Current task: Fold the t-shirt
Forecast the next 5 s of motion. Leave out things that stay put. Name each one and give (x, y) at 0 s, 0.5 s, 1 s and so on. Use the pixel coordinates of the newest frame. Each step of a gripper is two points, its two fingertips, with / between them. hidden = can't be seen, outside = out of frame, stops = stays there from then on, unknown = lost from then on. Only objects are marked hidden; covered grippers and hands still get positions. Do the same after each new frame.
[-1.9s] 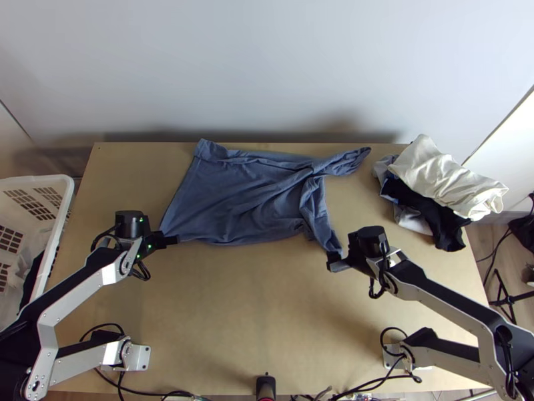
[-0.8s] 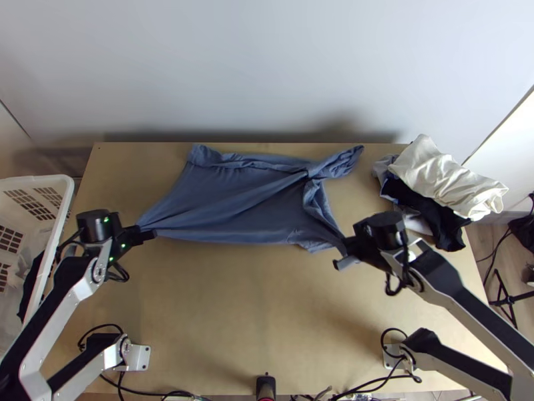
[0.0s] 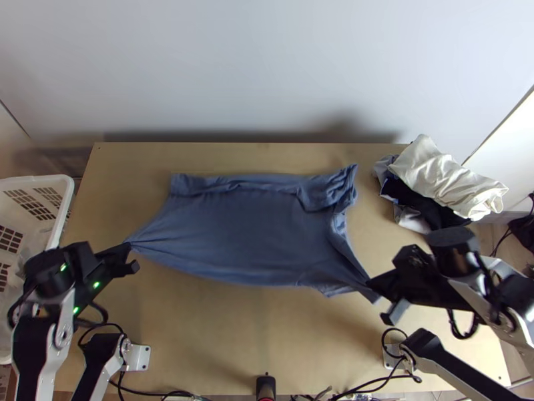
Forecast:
blue t-shirt: (255, 230) (259, 248) (260, 230) (260, 227) (260, 222) (265, 231) (272, 239) (255, 214) (248, 186) (252, 185) (255, 195)
robot's left gripper: (130, 245)/(130, 245) (129, 254)/(129, 254) (123, 243)/(123, 243) (118, 237)/(118, 237) (96, 222)/(96, 222) (35, 187)/(35, 187) outside outside (50, 137)/(50, 137) (112, 143)/(112, 143) (129, 143)/(129, 143)
robot's right gripper: (365, 284)/(365, 284) (371, 283)/(372, 282) (370, 238)/(370, 238) (373, 234)/(373, 234) (390, 224)/(390, 224) (460, 178)/(460, 178) outside (488, 94)/(489, 94) (411, 75)/(412, 76) (372, 91)/(372, 91) (359, 104)/(359, 104)

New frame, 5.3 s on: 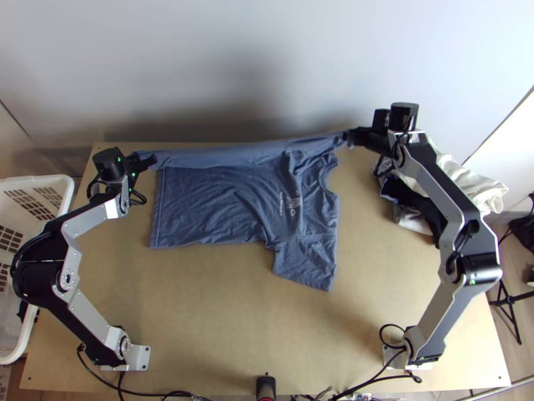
robot's left gripper: (137, 153)/(137, 153) (139, 173)/(139, 173) (146, 202)/(164, 199) (137, 217)/(162, 213) (142, 243)/(167, 239) (142, 248)/(166, 243) (141, 245)/(165, 238) (142, 245)/(166, 238) (164, 247)/(164, 247) (147, 249)/(165, 245) (141, 248)/(163, 241)
robot's right gripper: (351, 128)/(352, 128) (344, 154)/(344, 154) (339, 176)/(353, 173) (333, 203)/(360, 197) (331, 243)/(357, 237) (324, 271)/(349, 265) (323, 281)/(348, 275) (319, 272)/(343, 268) (330, 263)/(331, 263) (332, 262)/(332, 262) (332, 259)/(332, 259)

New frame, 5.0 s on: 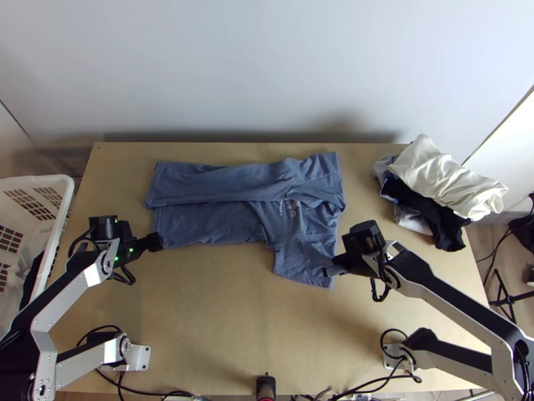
blue t-shirt: (255, 211) (256, 211) (254, 207) (253, 202) (252, 193) (251, 185) stops
robot's left gripper: (141, 248)/(163, 241) (163, 246)/(171, 244) (151, 230)/(151, 230) (147, 219)/(147, 219) (141, 193)/(141, 193) (137, 174)/(137, 174) (145, 181)/(145, 181) (148, 186)/(148, 186) (134, 190)/(151, 176) (142, 198)/(160, 186) (155, 197)/(168, 188)
robot's right gripper: (332, 259)/(332, 259) (332, 259)/(332, 259) (334, 234)/(334, 234) (336, 213)/(336, 213) (338, 185)/(338, 185) (339, 159)/(339, 159) (338, 158)/(338, 158) (333, 171)/(335, 171) (325, 167)/(352, 169) (335, 160)/(365, 161) (346, 151)/(378, 153)

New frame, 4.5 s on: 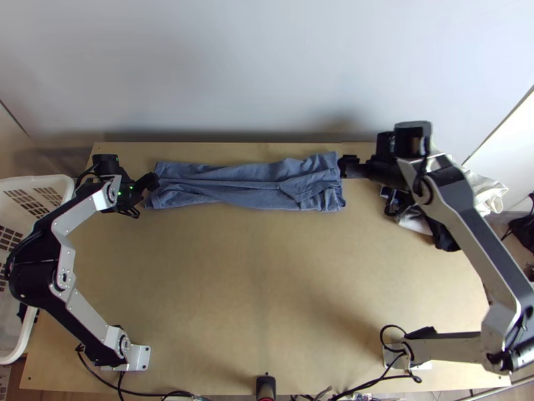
blue t-shirt: (251, 185) (252, 185) (252, 186) (237, 194) (219, 202) (222, 200) (233, 198) (242, 195) (248, 195) (254, 193) (260, 191)
robot's left gripper: (142, 198)/(160, 186) (155, 197)/(168, 188) (177, 201)/(178, 201) (137, 215)/(137, 215) (119, 230)/(119, 230) (126, 213)/(126, 213) (157, 200)/(157, 200) (182, 191)/(182, 191) (209, 187)/(209, 187) (235, 181)/(235, 181) (263, 176)/(263, 176)
robot's right gripper: (335, 160)/(365, 161) (346, 151)/(378, 153) (353, 151)/(386, 153) (353, 153)/(385, 155) (350, 157)/(383, 159) (350, 162)/(383, 163) (351, 168)/(383, 169) (356, 172)/(389, 175) (363, 178)/(395, 181) (369, 187)/(400, 191) (372, 191)/(403, 196)

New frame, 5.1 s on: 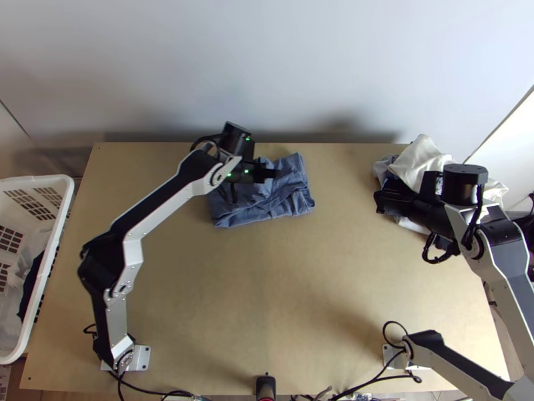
blue t-shirt: (261, 191) (265, 190) (268, 191) (269, 191) (269, 191) (269, 191) (269, 191) (269, 191) (263, 191) (265, 189) (291, 170)
robot's left gripper: (268, 176)/(269, 176) (291, 177)/(291, 177) (291, 178)/(313, 181) (271, 155)/(297, 157) (212, 151)/(240, 150) (177, 145)/(208, 142) (143, 152)/(175, 145) (126, 153)/(158, 144) (109, 157)/(142, 147) (104, 172)/(135, 161) (102, 180)/(133, 170)
robot's right gripper: (372, 192)/(403, 197) (375, 195)/(407, 201) (375, 201)/(406, 207) (361, 217)/(389, 224) (333, 223)/(355, 231) (307, 221)/(327, 229) (292, 209)/(311, 218) (284, 194)/(303, 204) (276, 184)/(296, 194) (279, 193)/(282, 194) (295, 164)/(299, 164)

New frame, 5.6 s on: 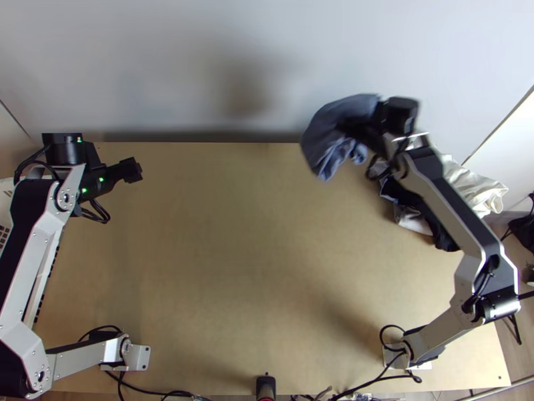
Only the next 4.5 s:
blue t-shirt: (340, 132) (420, 102) (450, 115) (449, 136) (449, 142) (462, 146) (464, 162) (467, 171) stops
robot's left gripper: (110, 179)/(140, 169) (119, 179)/(149, 170) (130, 182)/(159, 174) (133, 185)/(162, 178) (134, 189)/(163, 182) (142, 189)/(170, 182) (146, 190)/(174, 184) (146, 190)/(175, 184) (141, 189)/(170, 183) (133, 193)/(162, 187)
robot's right gripper: (343, 118)/(347, 119) (423, 83)/(427, 85) (466, 96)/(470, 98) (459, 114)/(463, 117) (457, 124)/(461, 126) (486, 128)/(491, 129) (481, 164)/(486, 164) (479, 186)/(485, 187) (457, 175)/(493, 178) (443, 177)/(480, 179)

